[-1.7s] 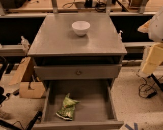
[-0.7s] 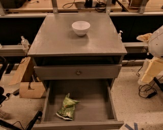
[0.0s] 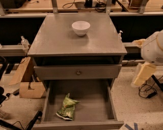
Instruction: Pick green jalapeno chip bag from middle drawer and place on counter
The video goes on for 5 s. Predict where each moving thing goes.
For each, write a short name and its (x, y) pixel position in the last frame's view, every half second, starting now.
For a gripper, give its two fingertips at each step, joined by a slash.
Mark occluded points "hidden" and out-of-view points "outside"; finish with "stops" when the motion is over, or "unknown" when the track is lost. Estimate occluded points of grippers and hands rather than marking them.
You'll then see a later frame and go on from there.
green jalapeno chip bag: (67, 108) (67, 108) (67, 108) (67, 108) (67, 108) (67, 108) (67, 108) (67, 108) (66, 109) (63, 110) (62, 111)
robot gripper with yellow fingers: (132, 43)/(134, 86) (121, 65)/(117, 102) (113, 78)/(106, 110) (107, 84)/(99, 113) (102, 85)/(94, 113) (94, 87)/(87, 114) (85, 91)/(78, 116) (78, 94)/(71, 118) (72, 97)/(67, 115) (68, 101)/(65, 111) (68, 103)/(66, 108)

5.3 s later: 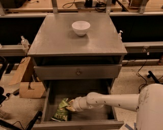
green jalapeno chip bag: (62, 111) (61, 106) (60, 99) (60, 93) (59, 88) (55, 82) (46, 69) (42, 53) (39, 32) (45, 22) (46, 19)
robot gripper with yellow fingers: (68, 103)/(66, 108) (66, 99)/(64, 103) (65, 91)/(63, 95) (65, 84)/(63, 89) (65, 79)/(63, 84) (60, 72)/(58, 77) (51, 56)/(49, 62) (45, 40)/(42, 46) (42, 19)/(38, 26) (48, 9)/(45, 15) (50, 6)/(47, 12)

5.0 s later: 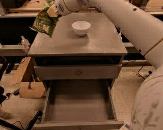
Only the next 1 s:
green jalapeno chip bag: (46, 19) (51, 25) (57, 41)
robot gripper with yellow fingers: (50, 6)/(47, 12) (50, 5)/(46, 14) (50, 2)/(40, 20)

